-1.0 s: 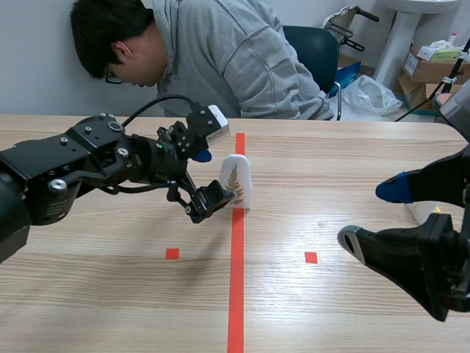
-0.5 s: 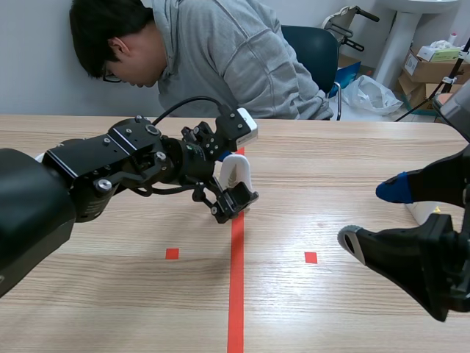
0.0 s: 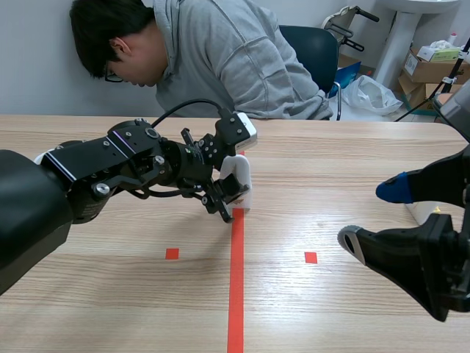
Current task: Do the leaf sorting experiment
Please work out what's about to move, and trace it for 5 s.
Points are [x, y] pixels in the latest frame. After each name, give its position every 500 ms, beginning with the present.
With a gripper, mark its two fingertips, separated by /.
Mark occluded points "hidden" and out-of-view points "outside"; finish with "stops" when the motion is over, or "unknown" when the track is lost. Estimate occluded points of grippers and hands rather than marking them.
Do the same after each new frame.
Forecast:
white tile with fern leaf print: [236, 182] [232, 182] [173, 187] [75, 194] [34, 200] [33, 203] stops
robot's left gripper: [237, 169]/[247, 184] [242, 177]/[243, 178] [228, 153]/[229, 154] [61, 165]/[62, 165] [20, 188]/[21, 188] [35, 193]/[36, 193] [26, 193]/[45, 194] [12, 192]/[62, 193] outside/[36, 126] [42, 153]/[88, 191] [86, 186]/[130, 226]

